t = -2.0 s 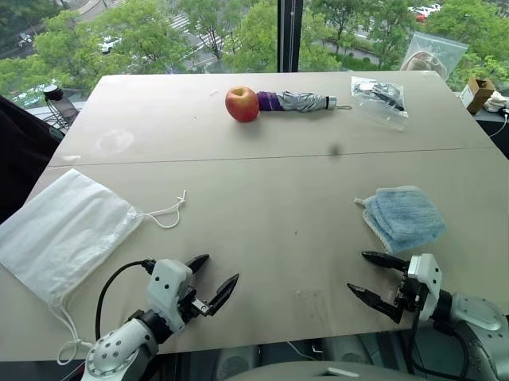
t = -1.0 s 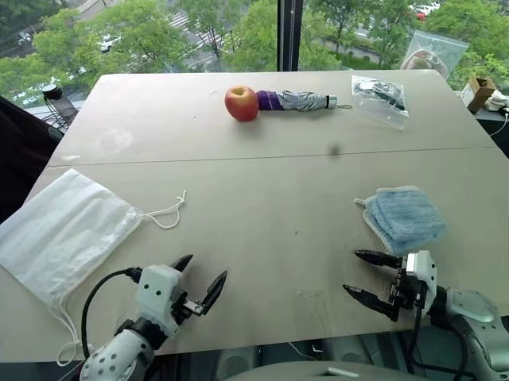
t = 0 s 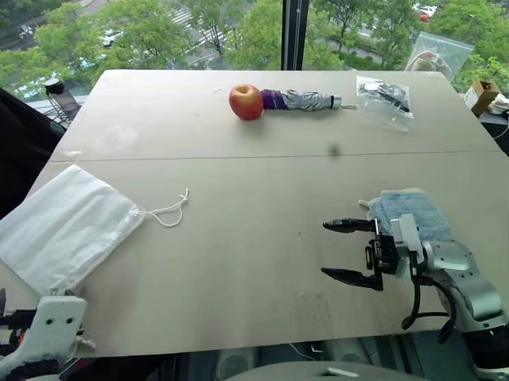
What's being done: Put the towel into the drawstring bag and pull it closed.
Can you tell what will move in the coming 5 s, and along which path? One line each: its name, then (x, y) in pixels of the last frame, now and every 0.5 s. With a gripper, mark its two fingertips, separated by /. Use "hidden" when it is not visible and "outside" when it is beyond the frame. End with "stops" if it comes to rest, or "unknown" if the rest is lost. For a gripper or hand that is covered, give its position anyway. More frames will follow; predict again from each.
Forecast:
white drawstring bag: (65, 233) (65, 229) (67, 224) (183, 171) (204, 167) (206, 168) (227, 166) (249, 159) (270, 152) (275, 160) (270, 160)
blue towel: (408, 220) (408, 220) (408, 220) (410, 223) (406, 224) (374, 212) (347, 196) (323, 174) (299, 153) (294, 179) (288, 185)
left gripper: (2, 288)/(54, 292) (22, 270)/(57, 280) (57, 260)/(65, 267) (163, 187)/(170, 187) (188, 179)/(193, 180) (199, 181)/(204, 182) (219, 170)/(223, 172) (240, 155)/(244, 159) (262, 140)/(264, 145) (266, 146)/(267, 150) (275, 156)/(277, 158)
right gripper: (321, 269)/(322, 225) (319, 270)/(323, 225) (318, 268)/(324, 225) (382, 202)/(416, 183) (422, 221)/(426, 218) (382, 224)/(385, 220) (361, 212)/(362, 208) (339, 189)/(340, 185) (318, 166)/(318, 161) (314, 187)/(314, 183) (304, 185)/(305, 180)

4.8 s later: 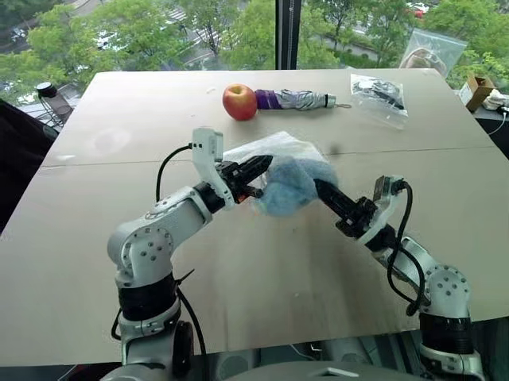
white drawstring bag: (277, 164) (261, 154) (261, 141) (273, 125) (278, 124) (289, 138) (284, 152) (276, 163) (275, 166) stops
blue towel: (294, 185) (278, 184) (279, 167) (291, 140) (292, 132) (302, 147) (298, 160) (289, 167) (289, 170) stops
left gripper: (270, 156)/(273, 158) (281, 156)/(284, 159) (288, 157)/(291, 160) (293, 157)/(295, 160) (298, 155)/(300, 158) (300, 159)/(302, 161) (296, 157)/(298, 159) (286, 153)/(289, 155) (283, 153)/(285, 156) (288, 160)/(290, 163) (291, 162)/(294, 164)
right gripper: (314, 183)/(314, 179) (290, 188)/(291, 183) (286, 173)/(289, 167) (297, 143)/(301, 138) (298, 132)/(303, 128) (310, 143)/(314, 139) (302, 149)/(307, 145) (306, 178)/(316, 175) (289, 212)/(305, 203) (293, 180)/(303, 173) (288, 168)/(294, 163)

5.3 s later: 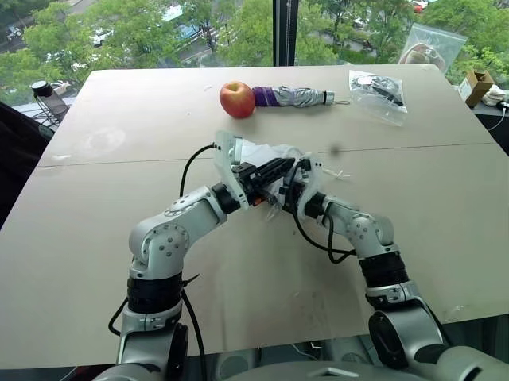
blue towel: (281, 171) (286, 172) (286, 173) (284, 174) (282, 174) (284, 173) (292, 170) (291, 177) stops
right gripper: (277, 179)/(281, 175) (301, 182)/(305, 178) (331, 172)/(338, 167) (323, 168)/(343, 155) (317, 167)/(335, 156) (327, 157)/(331, 155) (356, 149)/(363, 145) (349, 183)/(368, 172) (336, 169)/(354, 160) (334, 173)/(350, 164) (332, 175)/(345, 166)

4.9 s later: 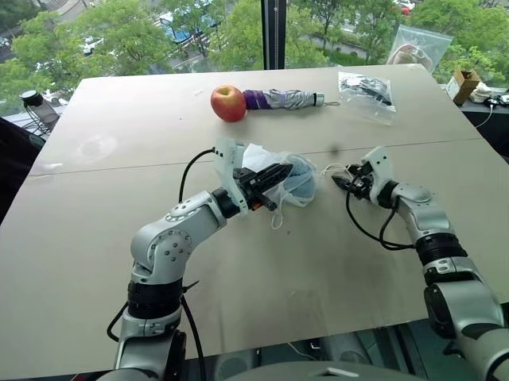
white drawstring bag: (276, 176) (275, 176) (278, 170) (327, 165) (333, 159) (332, 157) (331, 157) (318, 147) (289, 152) (275, 185) (278, 190)
blue towel: (290, 179) (289, 179) (296, 168) (331, 164) (332, 158) (330, 156) (328, 156) (316, 149) (288, 155) (272, 184) (274, 188)
left gripper: (291, 164)/(293, 166) (290, 164)/(292, 167) (291, 162)/(293, 164) (274, 136)/(289, 139) (277, 167)/(296, 176) (279, 175)/(295, 185) (277, 174)/(285, 180) (219, 155)/(223, 157) (134, 139)/(138, 139) (155, 155)/(164, 161) (219, 173)/(234, 189)
right gripper: (332, 177)/(347, 167) (334, 167)/(339, 164) (352, 115)/(355, 113) (395, 34)/(401, 31) (397, 17)/(403, 15) (391, 17)/(398, 15) (395, 17)/(401, 15) (438, 24)/(444, 22) (492, 38)/(498, 36) outside (356, 126)/(369, 127)

